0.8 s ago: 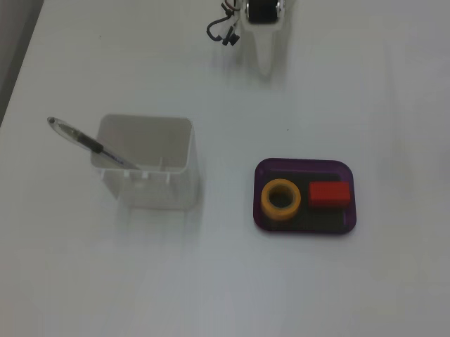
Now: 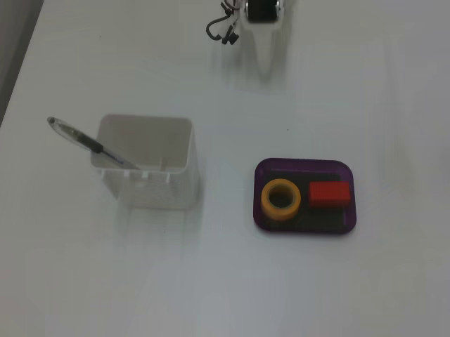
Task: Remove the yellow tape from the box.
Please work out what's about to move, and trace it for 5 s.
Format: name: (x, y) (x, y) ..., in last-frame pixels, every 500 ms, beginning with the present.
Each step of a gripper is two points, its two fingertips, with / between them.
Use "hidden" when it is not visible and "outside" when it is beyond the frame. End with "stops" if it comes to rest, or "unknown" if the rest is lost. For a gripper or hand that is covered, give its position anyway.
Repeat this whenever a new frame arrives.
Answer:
yellow tape roll: (281, 199) (281, 199) (281, 199) (281, 199) (281, 199) (280, 199) (280, 198) (279, 188) (287, 171) (282, 133) (274, 98)
gripper: (264, 71)/(264, 71) (263, 51)/(264, 51) (289, 102)/(294, 112) (293, 160)/(298, 173) (276, 176)/(280, 189) (275, 176)/(279, 189) (276, 177)/(279, 190) (276, 177)/(277, 179) (281, 171)/(281, 171) (278, 122)/(278, 122) (272, 96)/(272, 96)

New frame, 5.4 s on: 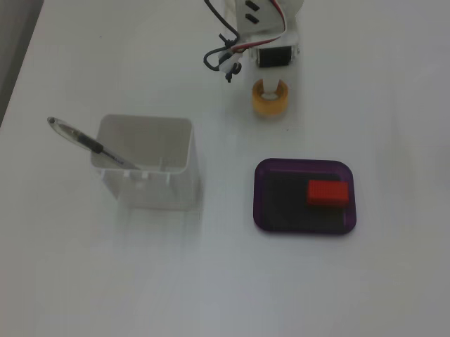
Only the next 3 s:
gripper: (268, 93)/(268, 93) (267, 92)/(267, 93) (267, 87)/(268, 90) (272, 73)/(274, 81) (267, 46)/(269, 52) (265, 77)/(267, 81) (265, 79)/(265, 79)

